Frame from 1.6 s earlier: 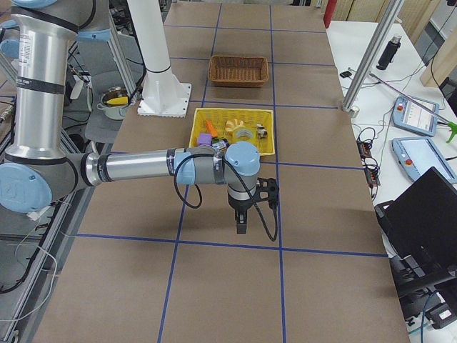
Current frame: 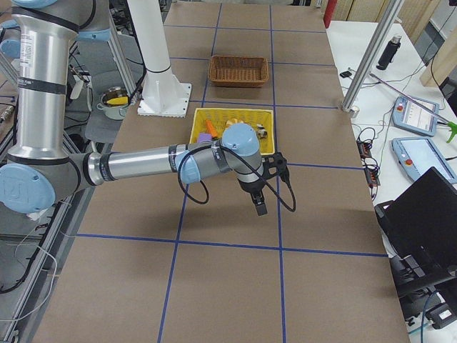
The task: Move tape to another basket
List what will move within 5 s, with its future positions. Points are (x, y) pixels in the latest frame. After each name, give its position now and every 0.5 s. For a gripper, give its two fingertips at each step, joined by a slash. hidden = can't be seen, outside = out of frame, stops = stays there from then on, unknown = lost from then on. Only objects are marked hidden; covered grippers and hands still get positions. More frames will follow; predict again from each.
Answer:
yellow tape roll: hidden hidden hidden (243, 135) (243, 135) (244, 135) (250, 132) (255, 130) (263, 120) (273, 105) (279, 88)
robot's left gripper: outside outside outside outside outside outside outside outside outside (273, 2)/(268, 4) (275, 16)/(269, 14)
robot's right gripper: (258, 185)/(266, 207) (263, 177)/(274, 199) (265, 137)/(275, 156) (257, 124)/(265, 139) (246, 128)/(253, 139) (244, 138)/(252, 146) (247, 141)/(251, 145) (257, 143)/(260, 145) (275, 129)/(278, 131) (283, 105)/(285, 108) (284, 89)/(286, 92)

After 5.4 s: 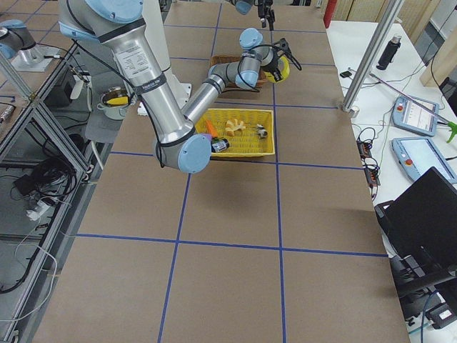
yellow tape roll: (277, 69) (270, 63) (264, 57) (262, 55) (262, 55) (261, 55) hidden hidden (256, 61) (255, 66) (254, 69)
robot's left gripper: (270, 32)/(263, 30) (266, 42)/(260, 36) (265, 46)/(259, 40) (264, 49)/(258, 42) (264, 50)/(260, 44) (266, 50)/(264, 46) (265, 51)/(264, 47) (260, 53)/(260, 50) (260, 59)/(260, 56) (259, 64)/(259, 62) (257, 67)/(257, 65)
robot's right gripper: (279, 75)/(281, 79) (271, 65)/(273, 69) (265, 62)/(267, 66) (264, 60)/(266, 63) (262, 59)/(264, 62) (257, 55)/(262, 65) (267, 66)/(271, 82) (288, 102)/(295, 117) (290, 141)/(299, 159) (276, 171)/(281, 194) (268, 180)/(273, 203)

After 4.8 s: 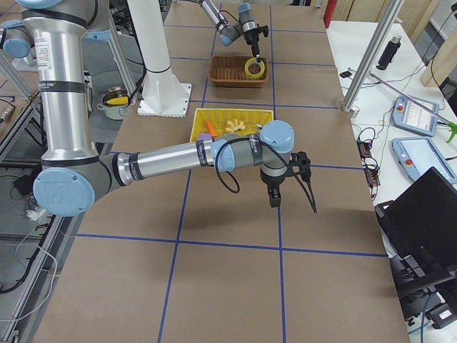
robot's left gripper: (257, 66)/(258, 64) (256, 68)/(255, 66) (260, 63)/(258, 60) (273, 45)/(271, 43) (282, 22)/(279, 24) (277, 2)/(273, 7) outside outside stops
robot's right gripper: (269, 179)/(273, 202) (269, 179)/(273, 202) (269, 178)/(273, 201) (268, 181)/(272, 204) (265, 200)/(270, 223) (258, 213)/(263, 236) stops

